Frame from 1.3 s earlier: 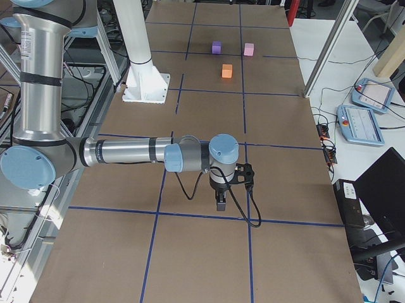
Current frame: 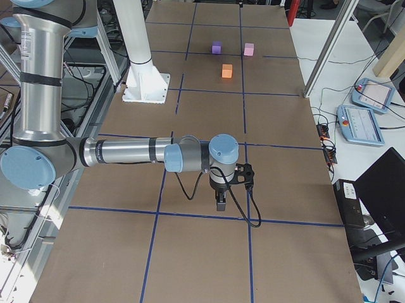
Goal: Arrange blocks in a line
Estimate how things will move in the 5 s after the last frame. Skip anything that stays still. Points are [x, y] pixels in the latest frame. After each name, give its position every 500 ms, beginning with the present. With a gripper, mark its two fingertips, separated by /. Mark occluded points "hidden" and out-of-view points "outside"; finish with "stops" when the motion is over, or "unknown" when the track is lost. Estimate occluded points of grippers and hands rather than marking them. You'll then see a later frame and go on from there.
orange block: [227, 71] [227, 71] [227, 71] [227, 71] [227, 71] [228, 65] [229, 55] [230, 45] [230, 46] stops
right gripper: [241, 8]/[241, 4] [245, 26]/[246, 22] [239, 48]/[240, 44] [233, 61]/[233, 57] [226, 71]/[228, 66] [224, 70]/[225, 65] [225, 59]/[227, 54] [227, 48]/[228, 43] [231, 35]/[232, 31] [235, 23]/[236, 20] [240, 11]/[241, 8]

